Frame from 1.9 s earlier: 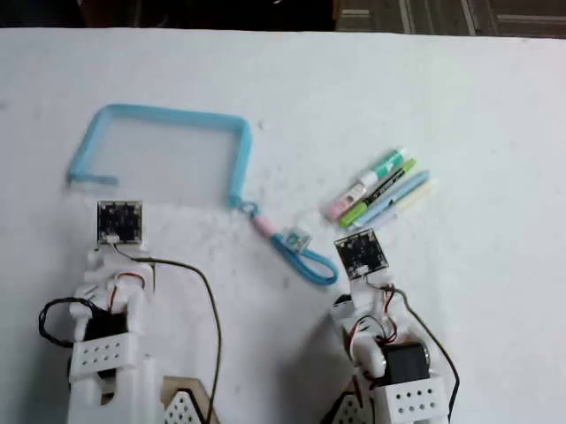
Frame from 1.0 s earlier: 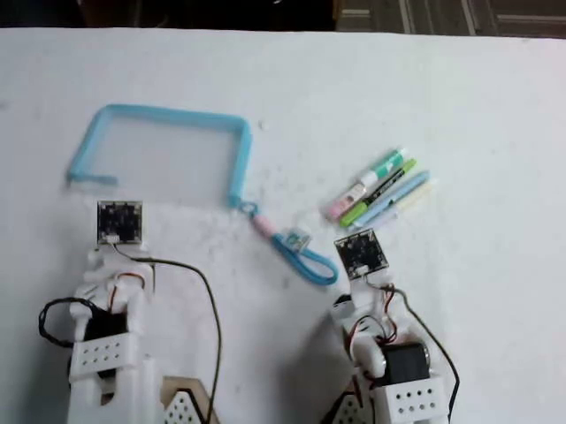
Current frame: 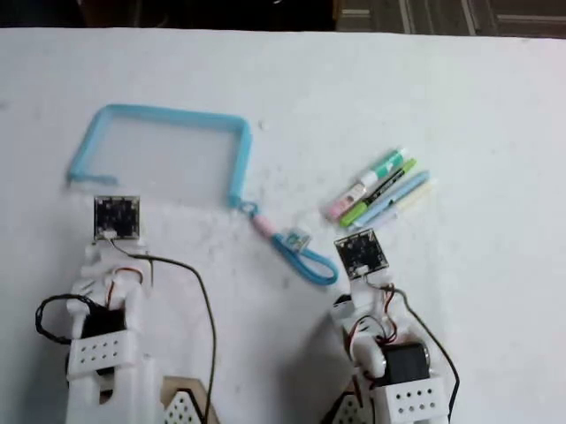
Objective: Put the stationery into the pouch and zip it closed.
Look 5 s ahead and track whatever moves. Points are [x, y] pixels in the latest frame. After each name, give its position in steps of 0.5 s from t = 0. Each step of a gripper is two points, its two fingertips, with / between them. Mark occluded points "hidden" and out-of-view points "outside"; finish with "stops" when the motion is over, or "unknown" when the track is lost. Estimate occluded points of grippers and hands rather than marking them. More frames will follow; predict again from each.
clear pouch with blue zipper: [161, 157] [161, 157] [161, 157] [161, 157] [161, 157] [161, 158] [168, 162] [161, 167] [154, 171] [146, 175] [144, 175]
left gripper: [134, 236]/[125, 236] [126, 196]/[115, 193] [129, 204]/[119, 204] [117, 216]/[105, 214] [117, 216]/[105, 214] [117, 216]/[105, 214] [124, 214]/[101, 216] [120, 200]/[72, 211] [133, 201]/[73, 216] [151, 191]/[81, 216] [156, 175]/[87, 201]
right gripper: [348, 264]/[357, 261] [345, 265]/[355, 261] [330, 281]/[354, 251] [252, 216]/[282, 181] [229, 202]/[257, 172] [235, 202]/[252, 184] [240, 188]/[250, 179] [210, 175]/[219, 166] [179, 176]/[189, 164] [164, 179]/[172, 168] [164, 179]/[172, 168]

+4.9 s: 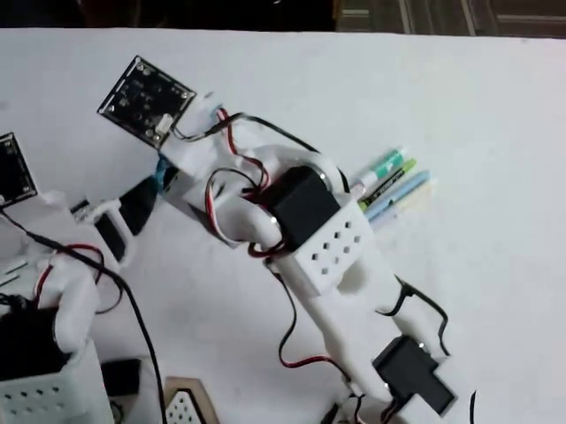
clear pouch with blue zipper: [144, 175] [143, 173] [142, 172] [144, 173] [149, 180] [154, 186] [153, 189] [151, 193] [147, 197] [143, 201] [143, 201]
left gripper: [155, 175]/[87, 201] [161, 177]/[87, 200] [167, 182]/[89, 202] [167, 192]/[99, 209] [141, 201]/[99, 209] [116, 209]/[98, 209] [106, 201]/[95, 198] [100, 195]/[89, 191] [92, 201]/[82, 197] [85, 208]/[75, 202] [85, 208]/[75, 202]
right gripper: [164, 179]/[172, 168] [164, 179]/[172, 168] [164, 178]/[173, 167] [170, 170]/[179, 159] [192, 148]/[202, 137] [215, 125]/[224, 115] [267, 123]/[293, 104] [307, 134]/[346, 117] [319, 158]/[359, 159] [331, 183]/[372, 201] [336, 183]/[369, 196]

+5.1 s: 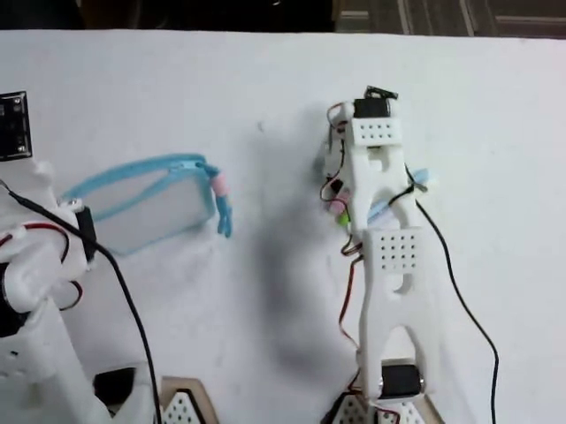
green and black marker: [368, 185] [362, 179] [372, 156] [331, 170] [302, 148] [210, 99] [180, 98] [154, 97] [152, 116] [168, 199] [168, 205]
short pink highlighter: [347, 193] [343, 192] [355, 165] [316, 215] [279, 185] [186, 142] [162, 139] [141, 136] [136, 135] hidden hidden
right gripper: [338, 183]/[368, 194] [334, 183]/[361, 190] [344, 157]/[374, 165] [304, 208]/[338, 205] [265, 183]/[298, 171] [168, 144]/[208, 126] [145, 142]/[181, 124] [125, 139]/[158, 123] [117, 146]/[154, 127] [138, 150]/[189, 121] [278, 61]/[331, 62]

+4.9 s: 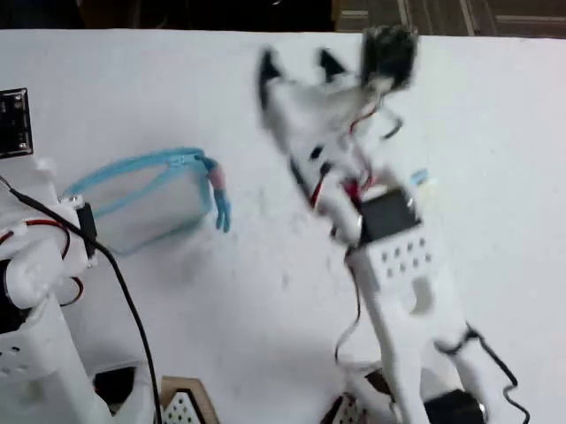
green and white glue stick: hidden [329, 139] [329, 139] [322, 162] [315, 185] [311, 203] [324, 192] [323, 194] [299, 262] [214, 190] [146, 141]
right gripper: [267, 49]/[323, 49] [322, 110]/[366, 113] [324, 140]/[361, 149] [314, 154]/[352, 162] [305, 169]/[343, 175] [297, 188]/[335, 189] [315, 177]/[335, 178] [312, 175]/[334, 176] [285, 236]/[309, 234] [198, 164]/[229, 159] [129, 117]/[165, 109]

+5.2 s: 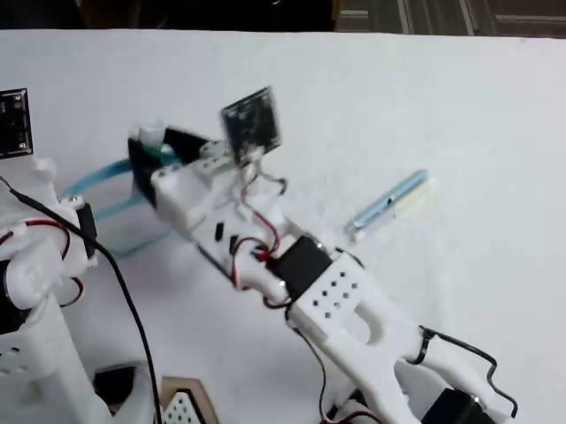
pastel yellow and lilac pen: [395, 209] [395, 209] [395, 209] [395, 209] [392, 207] [377, 196] [360, 189] [344, 183] [327, 176] [326, 176] [327, 171]
light blue pen: [389, 200] [389, 200] [389, 200] [389, 200] [387, 199] [374, 194] stops
right gripper: [130, 139]/[165, 129] [139, 125]/[218, 106] [361, 154]/[414, 170] [399, 173]/[434, 199] [395, 176]/[426, 201] [395, 168]/[409, 178] [374, 163]/[397, 175] [353, 158]/[385, 171] [333, 154]/[373, 167] [324, 146]/[358, 161] [330, 153]/[344, 159]

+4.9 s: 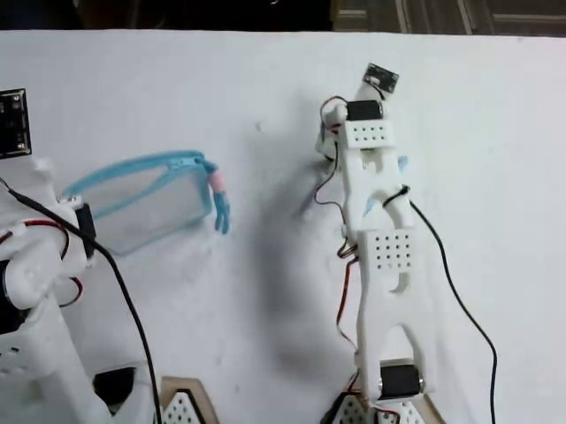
clear pouch with blue zipper: [142, 199] [142, 199] [142, 199] [142, 200] [142, 200] [142, 201] [142, 200] [147, 198] [151, 196] [157, 194] [165, 193]
pastel yellow and lilac pen: [328, 175] [321, 155] [293, 256] [266, 228] [201, 99] [159, 95] [146, 144] [152, 162] [157, 181] [165, 191] [175, 191]
left gripper: [85, 205]/[75, 200] [85, 205]/[75, 200] [85, 205]/[75, 200] [85, 206]/[75, 201] [85, 206]/[75, 201] [85, 206]/[75, 201] [86, 206]/[76, 201] [93, 202]/[83, 197] [101, 198]/[90, 194] [108, 195]/[97, 192] [116, 195]/[104, 192]
right gripper: [331, 159]/[346, 165] [325, 129]/[339, 133] [283, 215]/[301, 215] [249, 201]/[269, 194] [194, 81]/[225, 72] [148, 68]/[172, 59] [132, 128]/[152, 118] [228, 143]/[256, 144] [325, 159]/[360, 169] [380, 168]/[414, 182] [374, 168]/[394, 178]

